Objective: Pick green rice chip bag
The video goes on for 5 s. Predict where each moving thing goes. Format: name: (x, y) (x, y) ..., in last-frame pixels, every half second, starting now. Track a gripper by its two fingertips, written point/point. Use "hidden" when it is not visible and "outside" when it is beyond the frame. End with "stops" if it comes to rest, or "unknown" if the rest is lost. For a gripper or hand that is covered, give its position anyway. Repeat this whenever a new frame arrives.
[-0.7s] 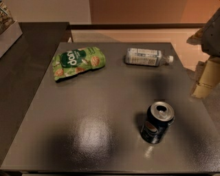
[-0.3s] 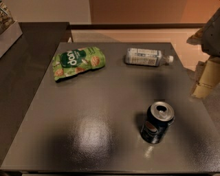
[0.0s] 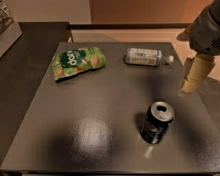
green rice chip bag: (79, 63) (79, 63) (79, 63) (79, 63) (79, 63) (79, 63) (79, 63) (79, 63) (79, 63) (80, 62) (81, 56)
robot gripper: (183, 94)/(183, 75) (161, 82)/(162, 65) (142, 72)/(142, 57) (125, 71)/(124, 58) (113, 71)/(112, 58) (104, 72)/(102, 58) (95, 72)/(92, 57) (93, 73)/(89, 58) (93, 73)/(89, 57) (93, 68)/(91, 61) (94, 62)/(92, 56)

